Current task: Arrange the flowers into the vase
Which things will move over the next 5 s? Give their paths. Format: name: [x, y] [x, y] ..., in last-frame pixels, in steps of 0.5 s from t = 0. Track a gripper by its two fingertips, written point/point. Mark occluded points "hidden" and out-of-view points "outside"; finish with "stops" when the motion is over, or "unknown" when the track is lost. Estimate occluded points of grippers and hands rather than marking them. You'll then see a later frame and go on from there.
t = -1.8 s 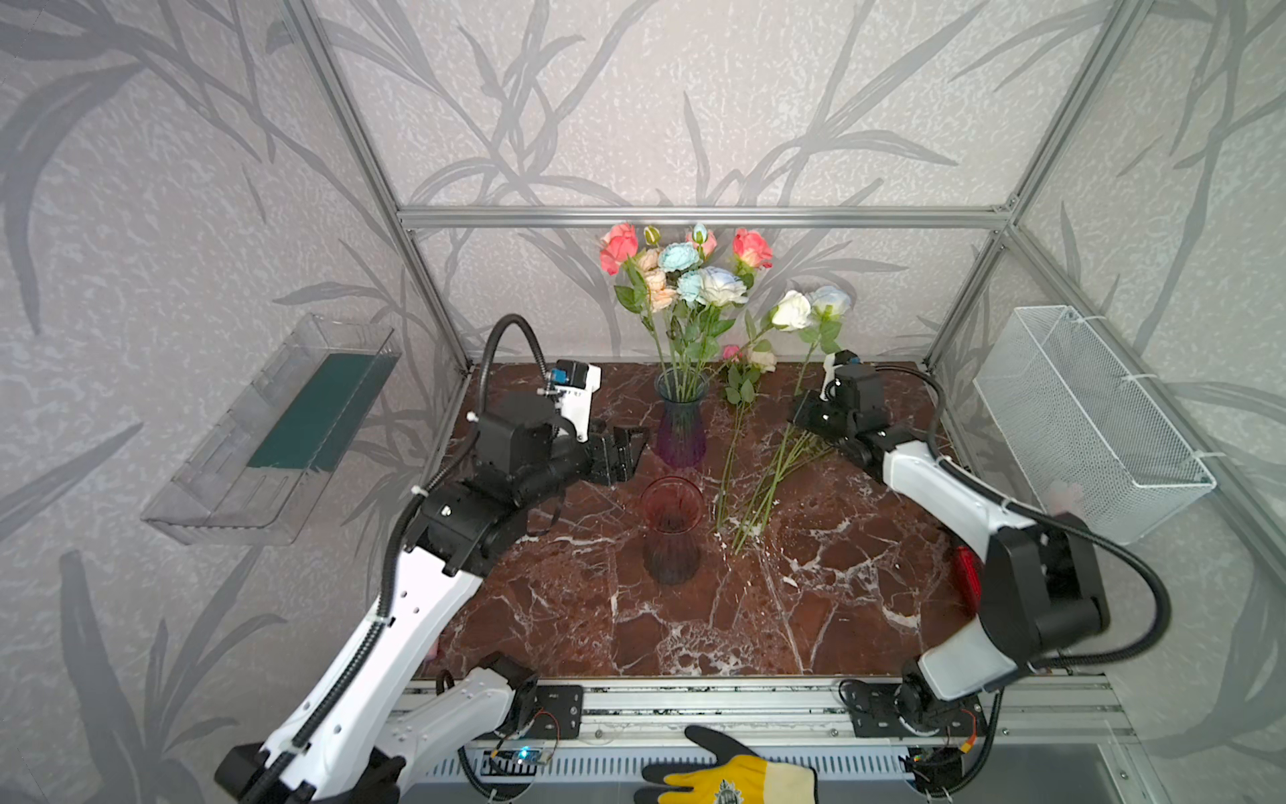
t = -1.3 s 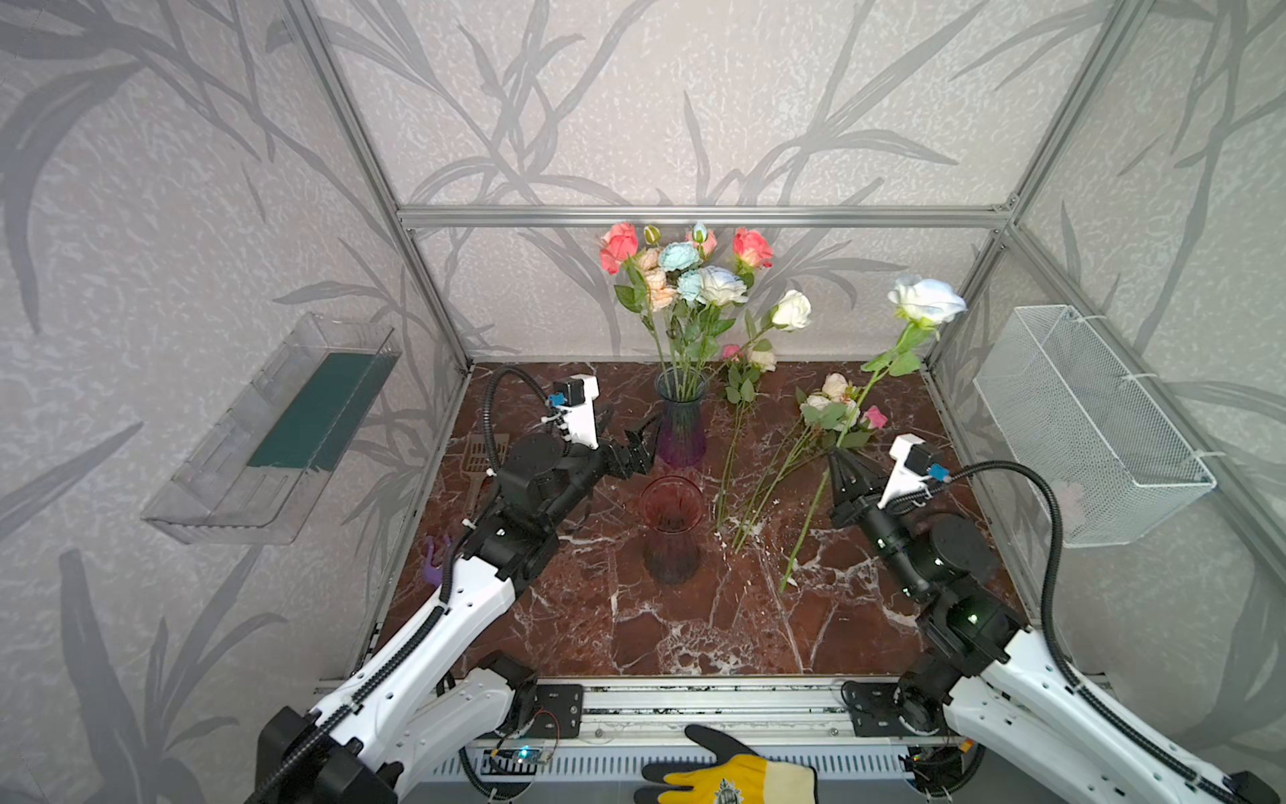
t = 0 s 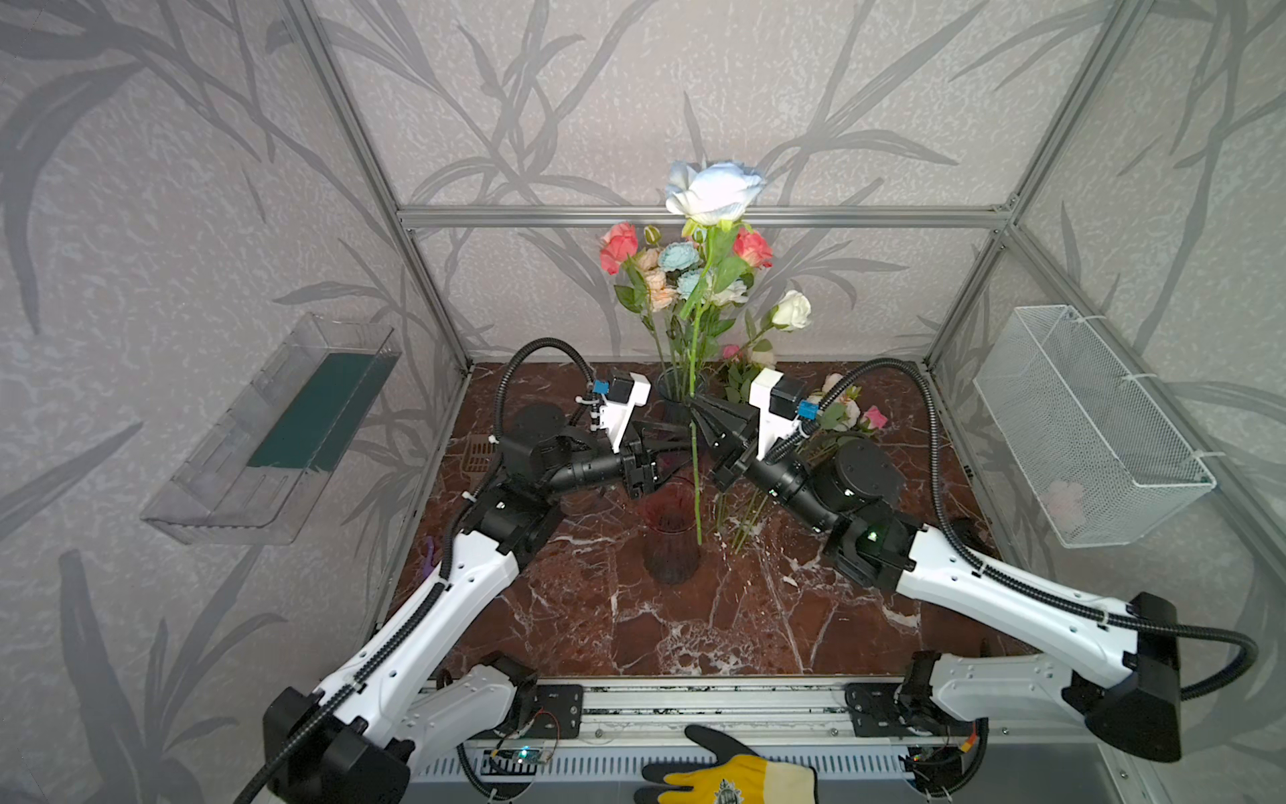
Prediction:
pale blue rose: [703, 322] [690, 330] [687, 325] [649, 283] [639, 303] [665, 378] [669, 390] [672, 402] stops
left gripper: [689, 460]/[691, 428] [689, 452]/[684, 421] [687, 444]/[683, 429] [670, 408]/[666, 400] [662, 414]/[659, 406] [667, 460]/[665, 452] [638, 468]/[636, 448] [610, 476]/[606, 444] [588, 482]/[584, 440] [594, 480]/[590, 440] [600, 481]/[599, 441]
right gripper: [691, 406]/[695, 398] [681, 409]/[685, 401] [675, 405]/[679, 397] [733, 409]/[748, 390] [785, 432]/[800, 407] [804, 462]/[806, 438] [803, 467]/[807, 444] [802, 472]/[809, 450] [798, 475]/[806, 454] [782, 470]/[790, 453] [781, 466]/[787, 458]

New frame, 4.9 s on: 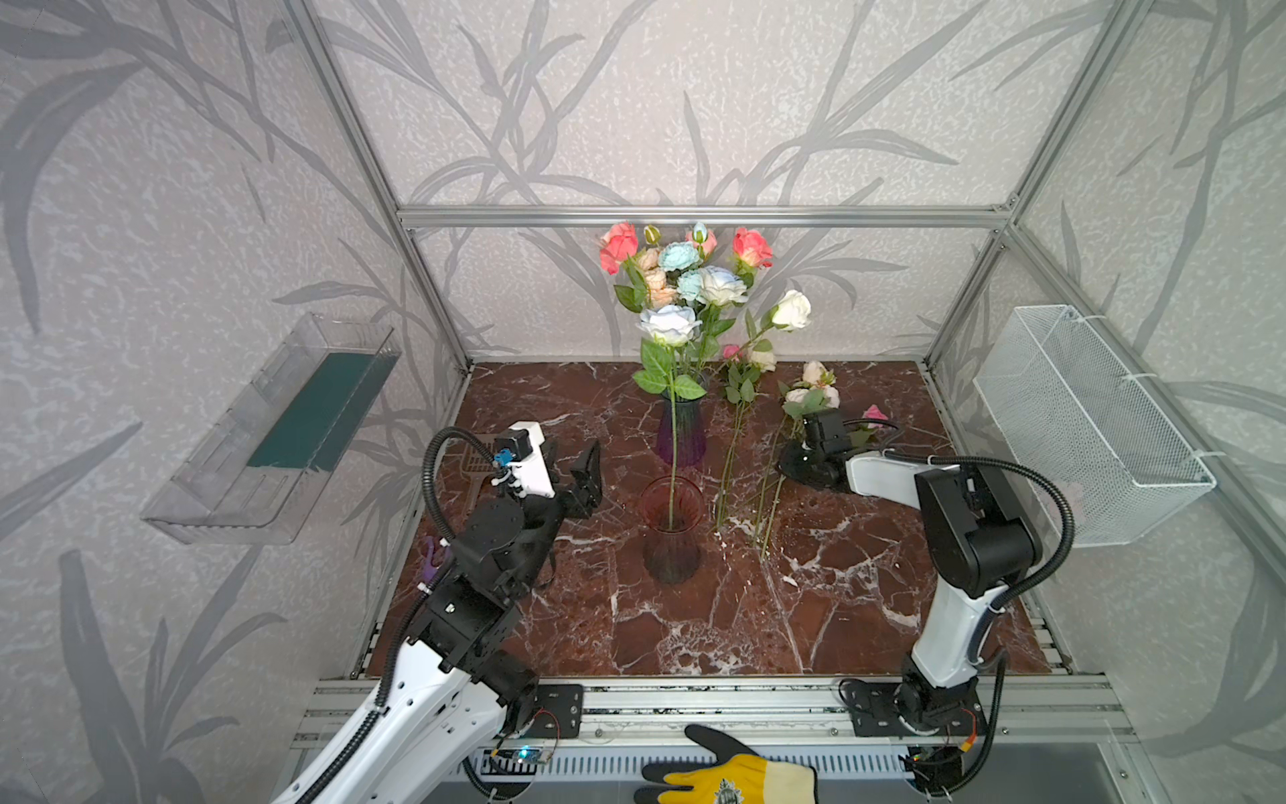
blush multi-bloom flower spray: [796, 438] [813, 431] [835, 410] [828, 390] [818, 376] [814, 376] [804, 372] [727, 335] [634, 296] [648, 339] [652, 383]
left gripper: [599, 480]/[597, 440] [606, 483]/[608, 443] [639, 477]/[624, 448] [689, 484]/[661, 470] [753, 529]/[745, 519] [772, 515]/[762, 505] [769, 505]/[763, 497] [721, 472]/[716, 466] [659, 439]/[653, 433] [661, 463]/[655, 457] [659, 476]/[646, 469]
right gripper: [778, 466]/[784, 458] [795, 463]/[801, 455] [813, 459]/[819, 451] [796, 466]/[804, 460] [776, 458]/[784, 454] [770, 462]/[778, 456] [774, 472]/[785, 456] [790, 475]/[805, 456] [810, 473]/[828, 457] stops

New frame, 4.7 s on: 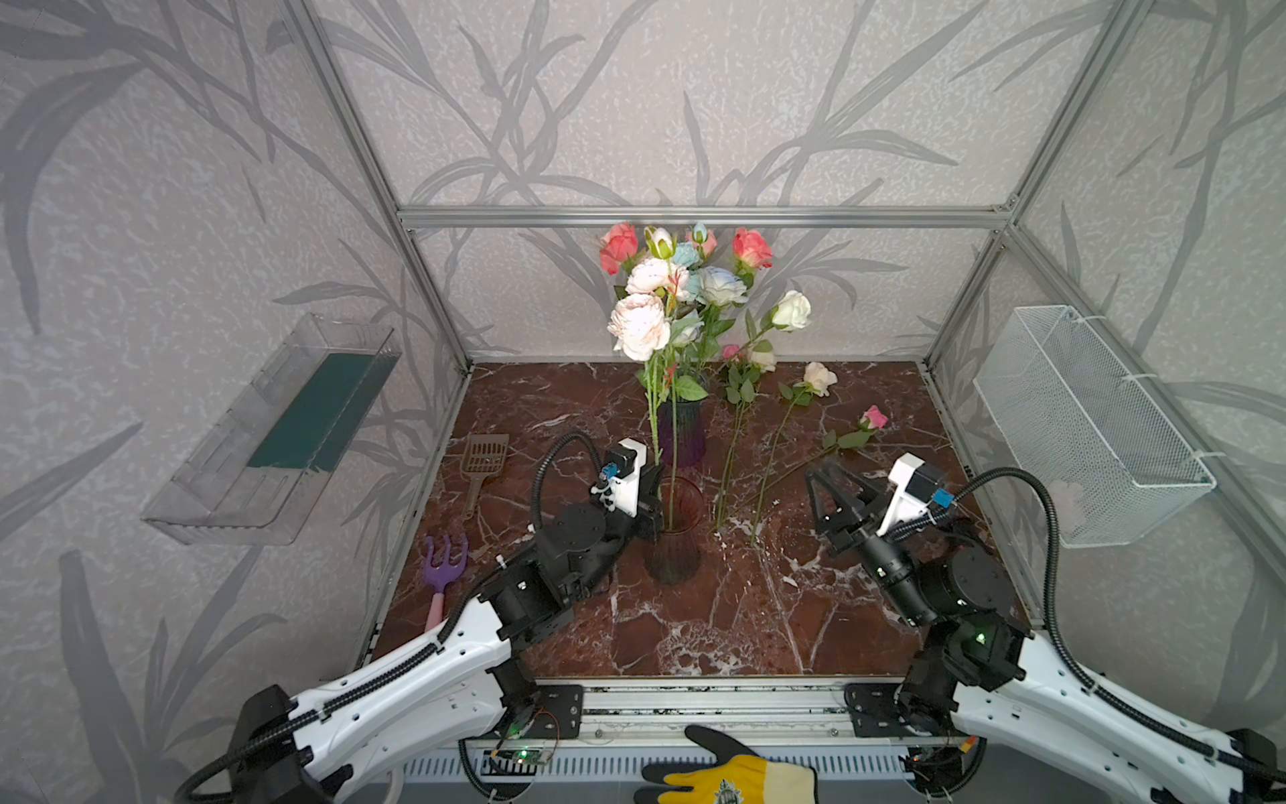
blush multi-bloom flower spray: [653, 356] [652, 402] [651, 420] stops
large cream rose: [742, 422] [742, 422] [742, 422] [742, 422] [742, 422] [742, 423] [743, 426] [749, 424] [784, 424] [840, 398] [852, 385]
left gripper: [661, 472]/[655, 466] [657, 478]/[641, 471] [649, 440]/[627, 447] [616, 435]/[608, 400] [613, 438]/[605, 402] [613, 439]/[605, 402] [615, 440]/[607, 404] [617, 440]/[611, 404] [637, 440]/[635, 404] [669, 422]/[639, 408] [755, 496]/[734, 467]
right gripper: [808, 476]/[828, 460] [803, 476]/[824, 463] [814, 472]/[819, 448] [786, 466]/[792, 443] [742, 450]/[753, 432] [730, 439]/[743, 431] [731, 436]/[739, 432] [739, 436]/[748, 430] [778, 458]/[784, 450] [818, 454]/[824, 446] [816, 454]/[824, 450]

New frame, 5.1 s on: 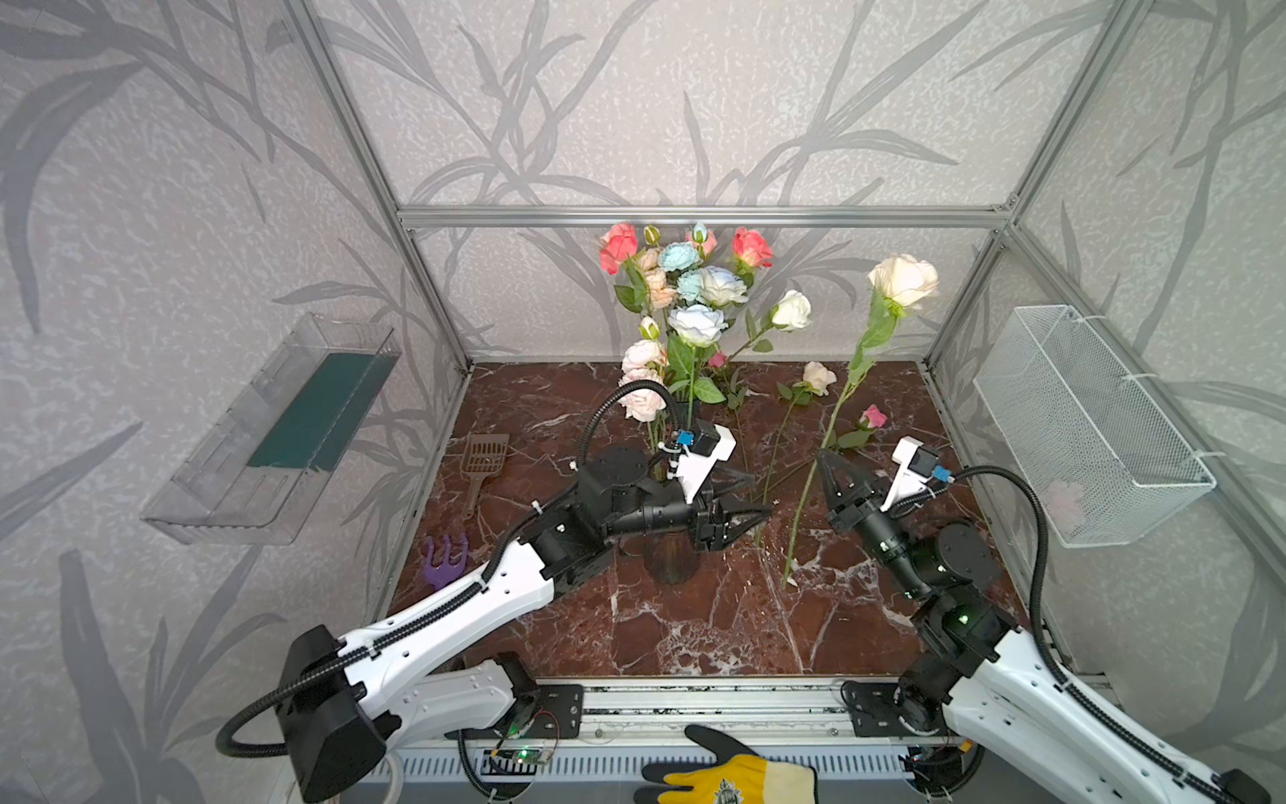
large cream rose: [854, 382] [790, 379] [777, 376] [781, 364] [730, 342] [697, 333] [696, 337] [694, 360] [705, 417] [737, 430] [737, 430]
left gripper: [772, 511]/[753, 478] [777, 520]/[762, 503] [774, 506]/[762, 493] [760, 490]/[756, 484] [713, 470]/[707, 464] [675, 440]/[669, 434] [675, 438]/[669, 432] [675, 462]/[669, 456] [665, 481]/[645, 472] [610, 486]/[582, 482] [582, 503]/[554, 505]
right gripper: [816, 454]/[824, 450] [768, 462]/[776, 458] [760, 464]/[769, 456] [770, 471]/[783, 453] [801, 465]/[827, 449] [804, 465]/[830, 463] [806, 466]/[833, 466] [809, 465]/[835, 468] [807, 466]/[829, 464] [790, 466]/[794, 441] [757, 431]/[765, 413]

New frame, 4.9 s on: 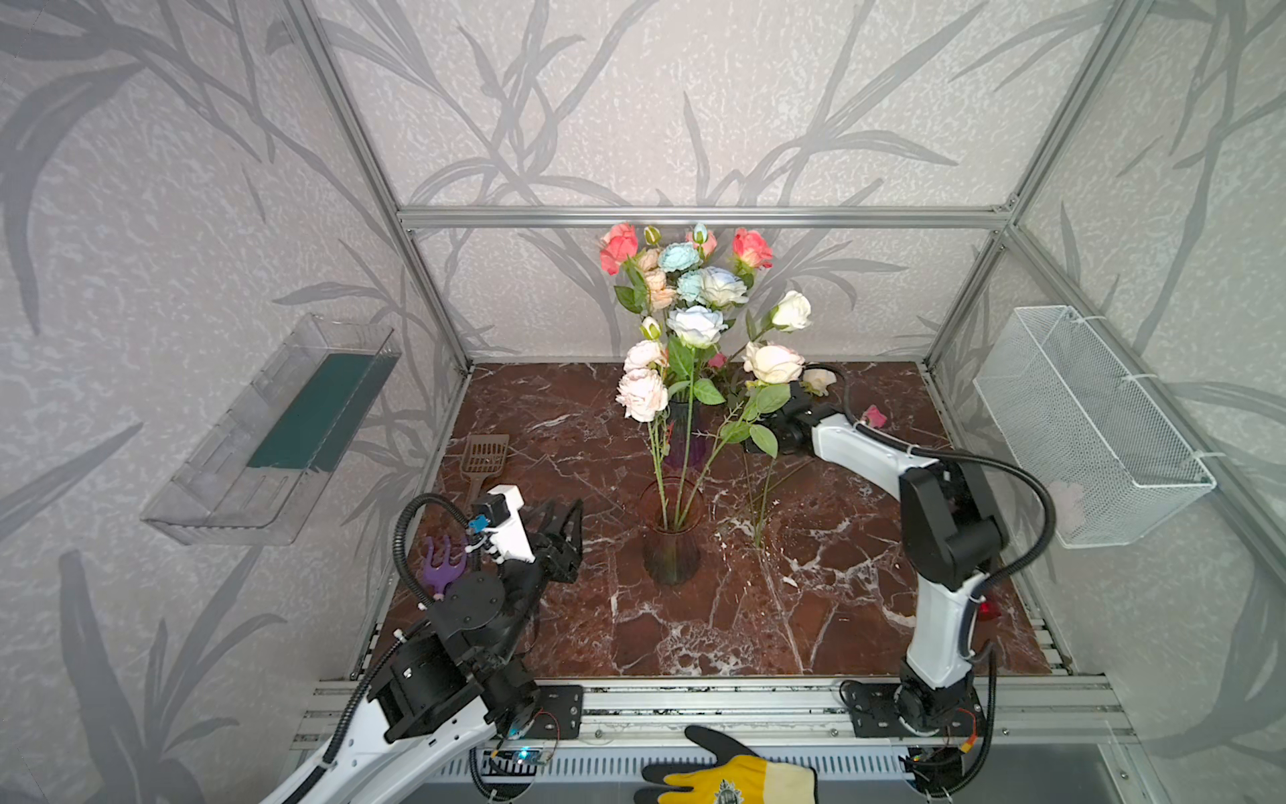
bright pink rose: [737, 422] [744, 425] [758, 427] [795, 419] [870, 406] [898, 403] [900, 405] [902, 396] [825, 368] [696, 331] [702, 347]
left gripper: [581, 503]/[553, 505] [587, 504]/[558, 506] [598, 506]/[568, 506] [636, 516]/[612, 504] [693, 521]/[669, 503] [784, 528]/[759, 500] [833, 519]/[811, 496] [833, 499]/[820, 488] [774, 465]/[767, 459] [685, 424]/[679, 418] [685, 434]/[679, 428]
right gripper: [758, 432]/[766, 412] [756, 427]/[764, 414] [765, 428]/[773, 420] [793, 441]/[799, 433] [844, 443]/[852, 437] [858, 454]/[866, 448] [852, 466]/[861, 455] [851, 475]/[865, 459] stops

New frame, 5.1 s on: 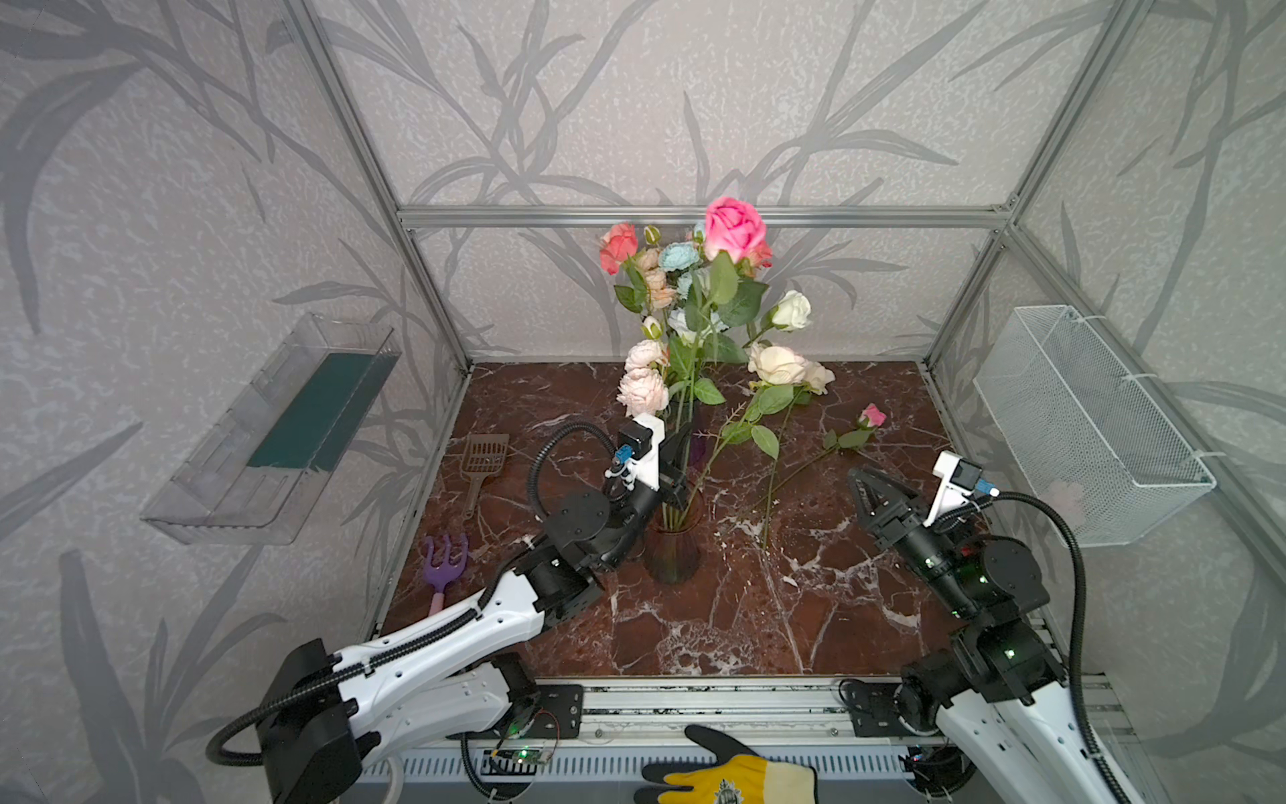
bright pink rose: [705, 350] [683, 434] [684, 441] [689, 439] stops
left gripper: [687, 436]/[681, 430] [685, 460]/[677, 454] [674, 455]/[652, 449] [656, 440]/[634, 448] [638, 426]/[616, 447] [614, 428]/[599, 458] [616, 433]/[599, 462] [620, 436]/[601, 462] [632, 441]/[610, 465] [651, 448]/[627, 468] [653, 448]/[627, 468]
right gripper: [848, 480]/[864, 462] [846, 480]/[862, 462] [838, 480]/[852, 460] [823, 478]/[832, 457] [808, 477]/[813, 453] [786, 435]/[796, 420] [777, 417]/[787, 408] [783, 421]/[792, 412] [794, 410]/[803, 400] [783, 419]/[797, 410] [780, 414]/[792, 408]

